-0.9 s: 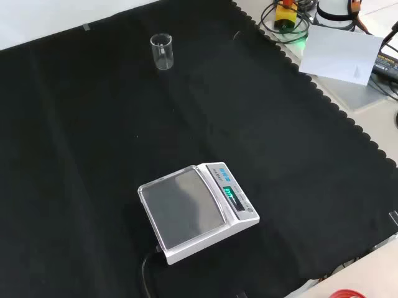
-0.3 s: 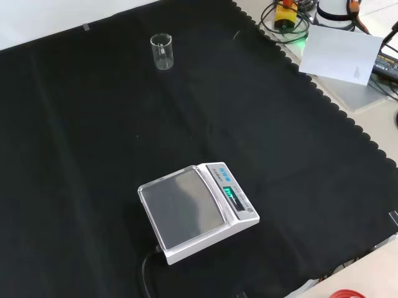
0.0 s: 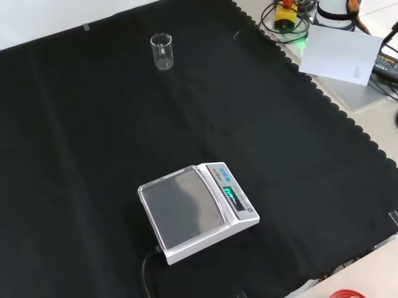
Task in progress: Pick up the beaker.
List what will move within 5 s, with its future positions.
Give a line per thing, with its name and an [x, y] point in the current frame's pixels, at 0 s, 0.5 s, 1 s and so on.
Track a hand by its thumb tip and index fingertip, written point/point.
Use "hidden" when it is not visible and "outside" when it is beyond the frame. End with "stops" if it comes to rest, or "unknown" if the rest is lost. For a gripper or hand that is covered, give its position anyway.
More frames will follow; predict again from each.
white robot hand: outside outside outside [217, 7]/[182, 0] [212, 24]/[174, 10] [205, 41]/[165, 21] [194, 42]/[154, 19] [182, 35]/[142, 9] [178, 42]/[139, 19] [176, 49]/[139, 28] [173, 53]/[138, 35]

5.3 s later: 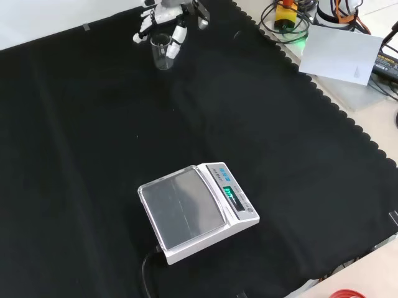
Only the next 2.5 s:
clear glass beaker: [162, 52] [166, 52] [164, 51] [162, 46] [159, 43] [156, 40]
white robot hand: [170, 56]/[136, 39] [176, 60]/[151, 49] [172, 64]/[151, 49] [169, 60]/[148, 43] [167, 57]/[143, 39] [165, 55]/[140, 35]

